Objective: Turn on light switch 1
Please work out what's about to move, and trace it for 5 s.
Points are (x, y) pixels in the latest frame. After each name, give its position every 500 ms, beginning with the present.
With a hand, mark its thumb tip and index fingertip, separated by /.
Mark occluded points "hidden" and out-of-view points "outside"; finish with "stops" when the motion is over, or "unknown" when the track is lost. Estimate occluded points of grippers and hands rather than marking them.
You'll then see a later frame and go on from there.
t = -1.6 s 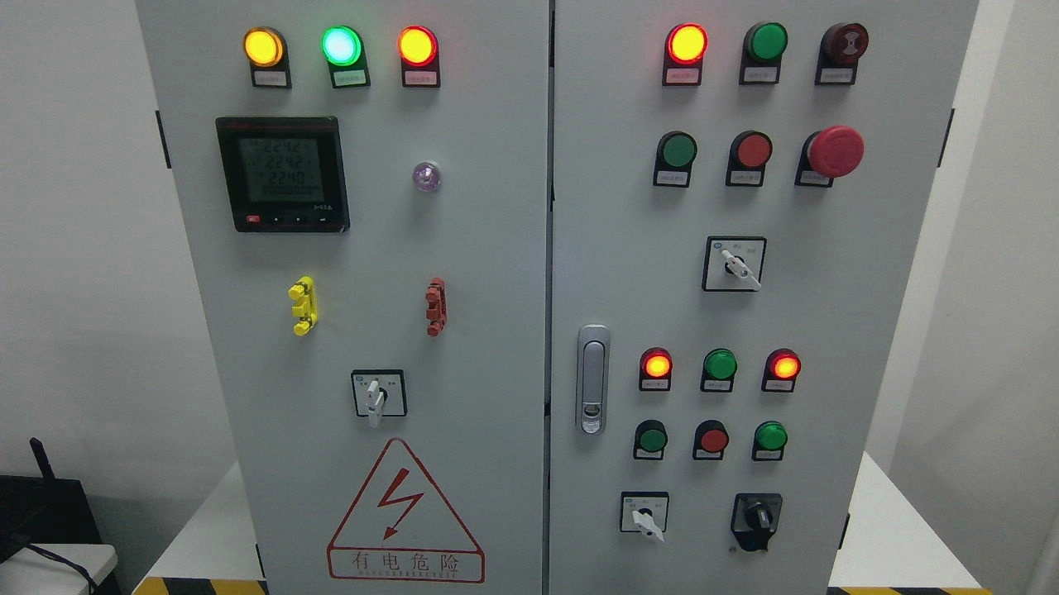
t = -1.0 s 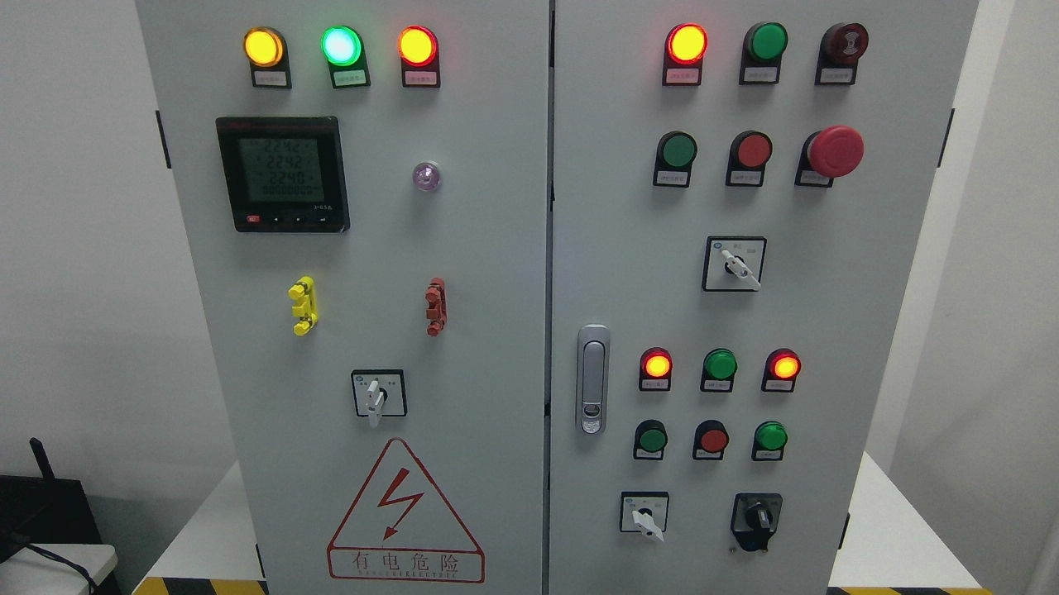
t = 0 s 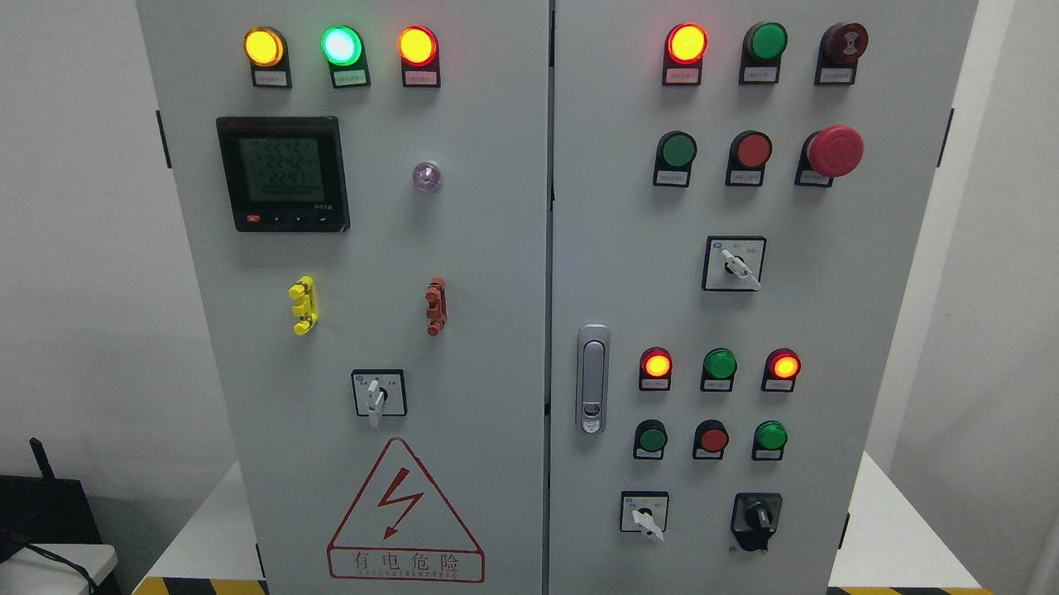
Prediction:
dark gray robot hand: outside outside outside outside outside (54, 557)/(105, 534) (185, 493)/(209, 474) (264, 464)/(272, 452) (296, 450)/(292, 448) (327, 437)/(313, 443) (350, 426)/(333, 435)

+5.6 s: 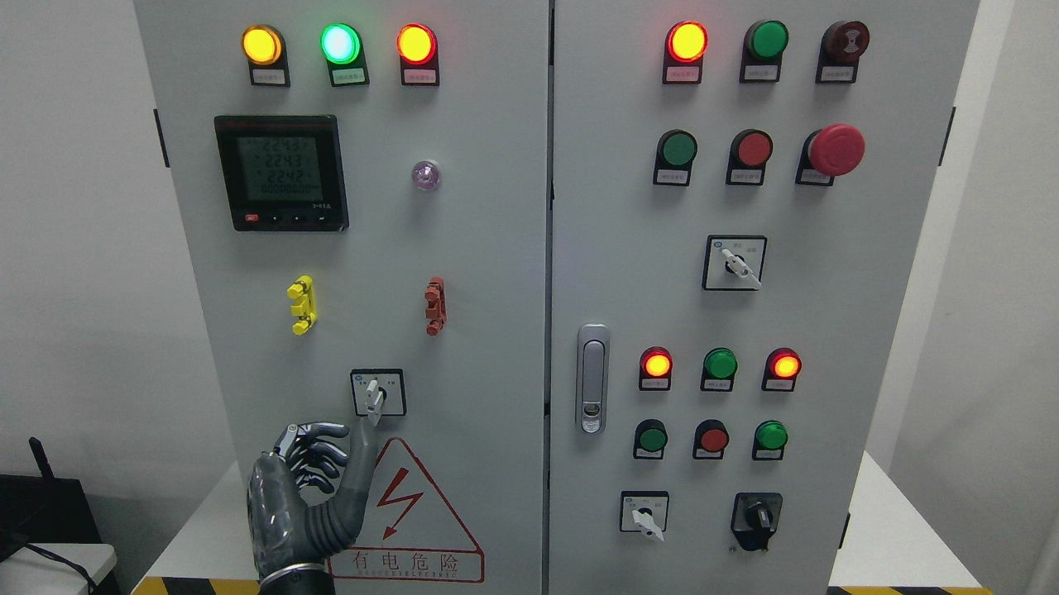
dark gray robot hand: (364, 420)/(347, 430) (368, 412)/(351, 421) (373, 405)/(355, 415) (379, 402)/(362, 414) (382, 400)/(365, 416) (378, 397)/(365, 414) (377, 394)/(365, 413) (379, 392)/(366, 412) (382, 392)/(367, 412) stops

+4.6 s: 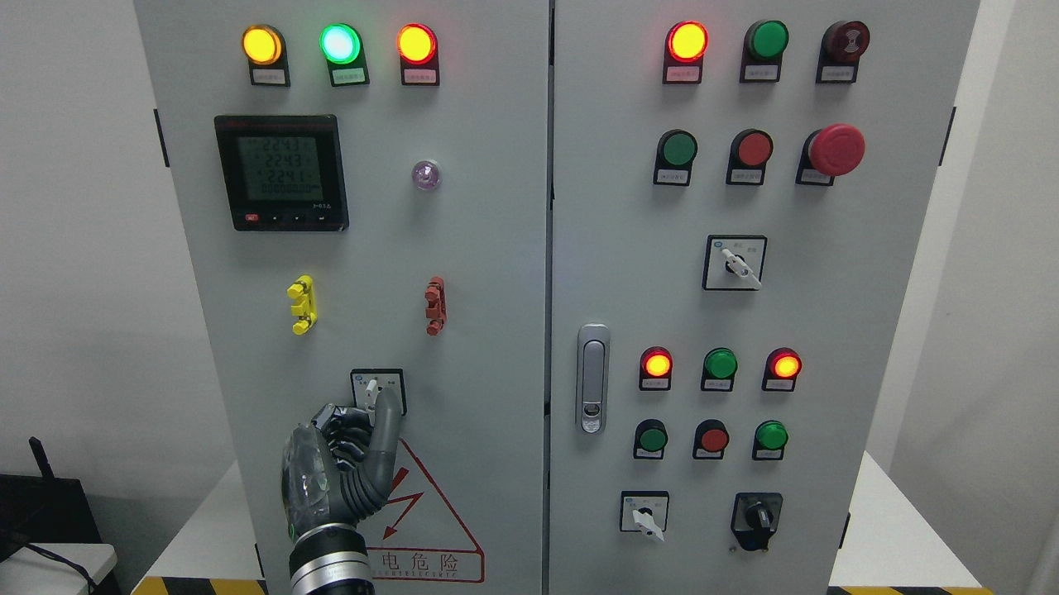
dark gray robot hand: (389, 390)/(367, 412) (388, 390)/(367, 412) (382, 388)/(367, 410) (381, 387)/(367, 409) (381, 387)/(367, 407) (379, 388)/(369, 408) (376, 387)/(369, 408) (368, 386)/(370, 409) stops

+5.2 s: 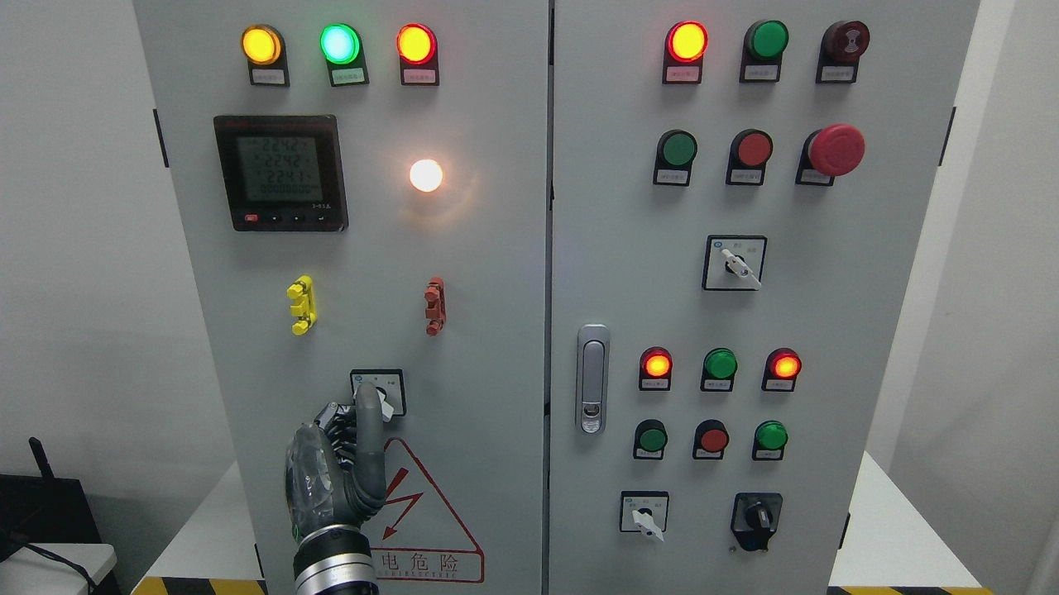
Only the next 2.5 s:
dark gray robot hand: (367, 387)/(364, 413) (362, 400)/(357, 423) (333, 472)/(361, 477) outside outside outside

